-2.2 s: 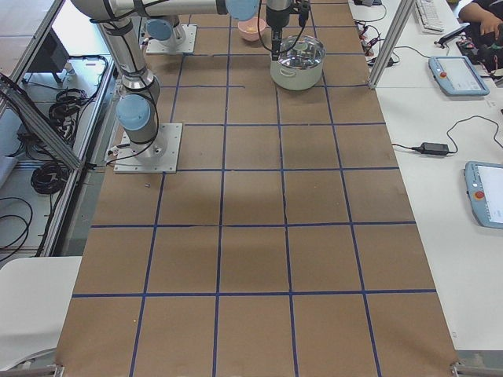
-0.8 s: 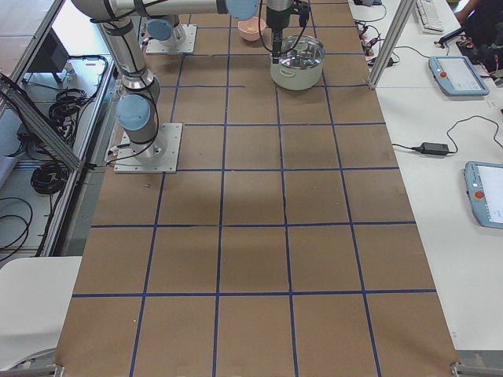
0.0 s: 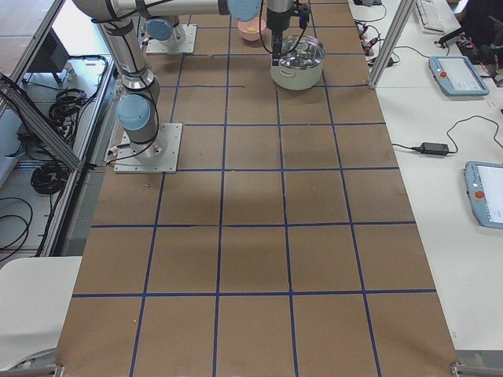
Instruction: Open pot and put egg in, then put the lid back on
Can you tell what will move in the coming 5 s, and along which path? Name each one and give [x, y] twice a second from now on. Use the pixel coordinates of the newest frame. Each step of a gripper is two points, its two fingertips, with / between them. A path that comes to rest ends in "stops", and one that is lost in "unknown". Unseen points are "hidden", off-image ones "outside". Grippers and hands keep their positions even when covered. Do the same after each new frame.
glass pot lid: [298, 51] [298, 51] [298, 51] [298, 51] [298, 51] [298, 51] [298, 51] [299, 50] [297, 40] [286, 52] [275, 68]
robot's left gripper: outside outside outside outside/[262, 1] outside/[261, 7] outside/[252, 7] outside/[252, 8] [252, 5]/[251, 13] [260, 11]/[259, 20] [253, 22]/[252, 30] [250, 27]/[249, 35]
robot's right gripper: [276, 50]/[275, 65] [275, 51]/[275, 66] [278, 45]/[279, 60] [290, 34]/[293, 48] [296, 30]/[298, 44] [301, 34]/[302, 47] [301, 36]/[303, 49] [302, 40]/[303, 48] [299, 27]/[301, 35] [289, 39]/[292, 47] [277, 55]/[280, 63]

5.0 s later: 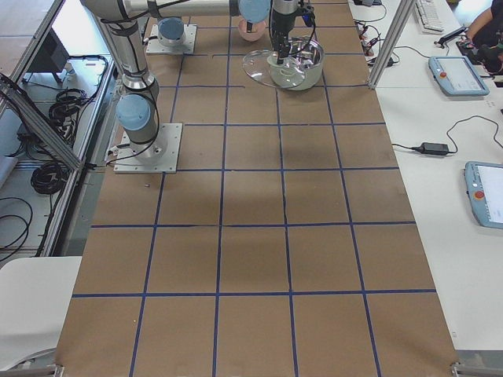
robot's left gripper: [250, 27]/[249, 35] [253, 26]/[252, 35] [256, 27]/[255, 36] [255, 28]/[254, 37] [253, 28]/[252, 37] [253, 30]/[252, 38] [253, 30]/[252, 38] [253, 32]/[253, 37] [254, 32]/[253, 37] [254, 31]/[254, 36] [258, 23]/[258, 28]

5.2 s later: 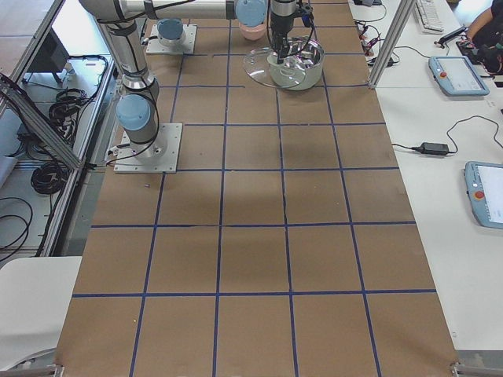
glass pot lid: [274, 68] [274, 67] [274, 67] [273, 66] [274, 65] [274, 65] [276, 63] [284, 50] [290, 49] [296, 48] [299, 48]
brown egg: hidden hidden hidden [303, 42] [301, 47] [299, 51] [297, 55] stops
robot's left gripper: [261, 19]/[261, 24] [277, 11]/[278, 15] [295, 26]/[296, 31] [303, 39]/[303, 44] [303, 30]/[304, 38] [282, 1]/[284, 10] outside outside outside stops
robot's right gripper: [278, 54]/[280, 62] [277, 53]/[280, 62] [277, 53]/[279, 62] [276, 52]/[279, 61] [276, 52]/[279, 61] [276, 52]/[279, 61] [278, 50]/[281, 59] [287, 38]/[290, 46] [302, 36]/[304, 44] stops

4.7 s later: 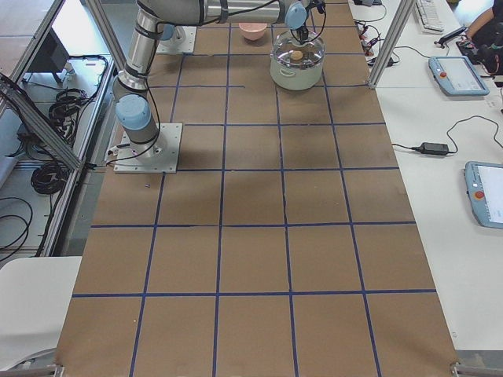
robot's right gripper: [300, 36]/[303, 43] [300, 37]/[303, 45] [299, 41]/[303, 48] [300, 41]/[303, 48] [301, 40]/[304, 47] [301, 40]/[304, 47] [301, 40]/[304, 47] [301, 40]/[304, 47] [301, 40]/[303, 47] [300, 38]/[304, 48] [297, 26]/[302, 40]

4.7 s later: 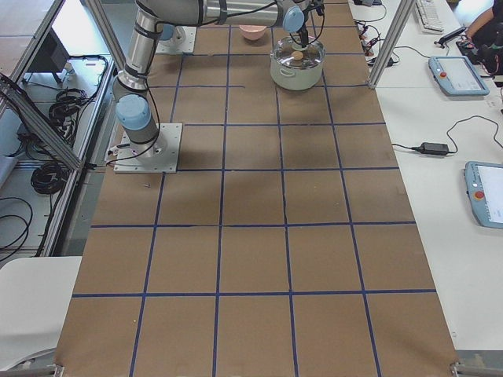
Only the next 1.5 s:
robot's right gripper: [300, 34]/[304, 46] [293, 19]/[299, 34] [280, 35]/[284, 50] [272, 46]/[275, 61]

